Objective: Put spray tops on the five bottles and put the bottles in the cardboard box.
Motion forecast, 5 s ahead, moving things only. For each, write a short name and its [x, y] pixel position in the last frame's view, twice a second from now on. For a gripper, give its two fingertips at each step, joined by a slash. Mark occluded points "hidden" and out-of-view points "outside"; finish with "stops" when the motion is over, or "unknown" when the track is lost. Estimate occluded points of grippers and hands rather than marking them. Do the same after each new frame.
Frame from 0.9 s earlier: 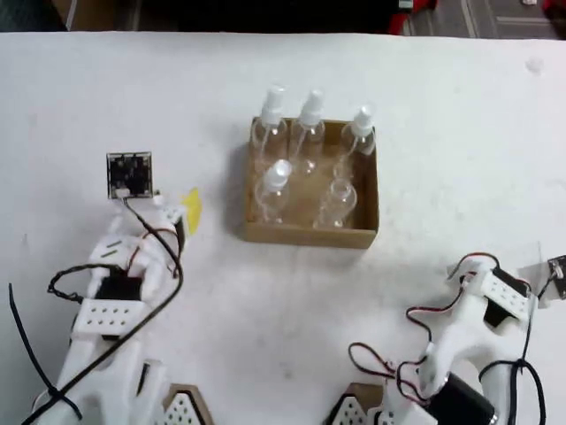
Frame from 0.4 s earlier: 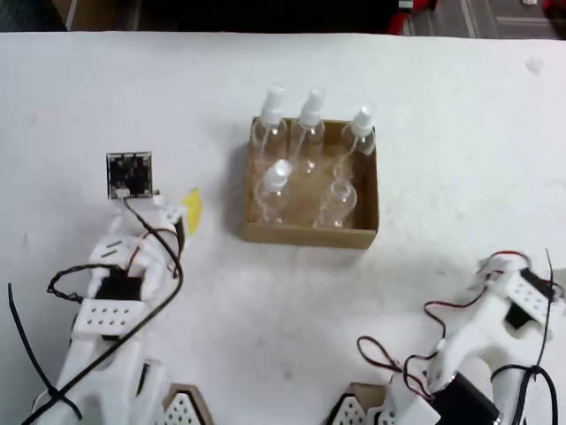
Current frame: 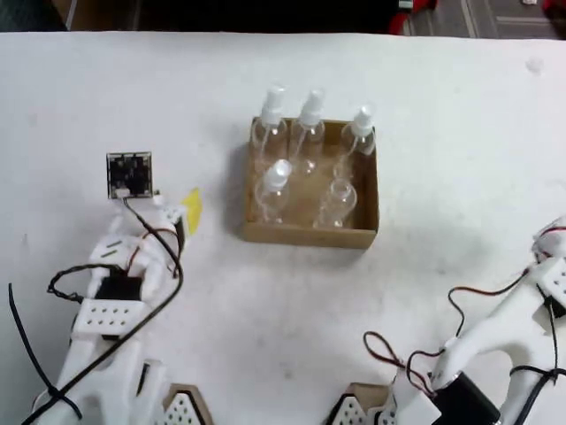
white spray top: hidden [556, 137] [413, 135] [371, 91] [368, 101] [371, 101] [374, 107] [362, 141] [350, 163] [350, 170] [344, 179]
right gripper: outside [547, 118]/[564, 124] [395, 118]/[431, 112] [356, 73]/[384, 71] [354, 83]/[380, 85] [358, 84]/[384, 86] [362, 91]/[386, 93] [350, 126]/[373, 128] [339, 150]/[361, 150] [335, 156]/[364, 152] [360, 148]/[401, 143]

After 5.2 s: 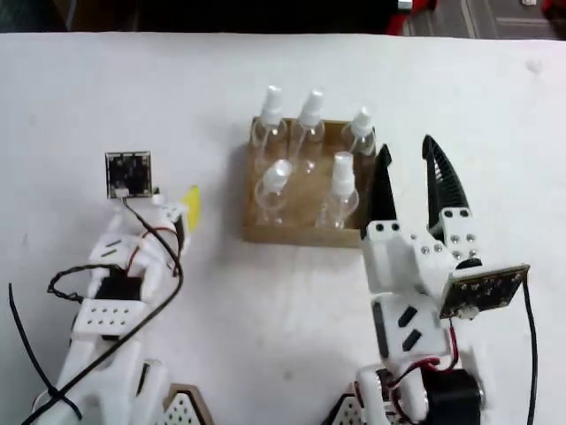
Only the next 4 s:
left gripper: [156, 188]/[196, 185] [126, 195]/[150, 194] [114, 207]/[124, 208] [150, 243]/[160, 245] [155, 271]/[166, 274] [152, 281]/[164, 282] stops
right gripper: [385, 143]/[428, 135] [403, 204]/[430, 198] [406, 244]/[419, 241] [363, 241]/[374, 240] [349, 275]/[359, 274] [354, 294]/[365, 293] [363, 295]/[373, 295] stops

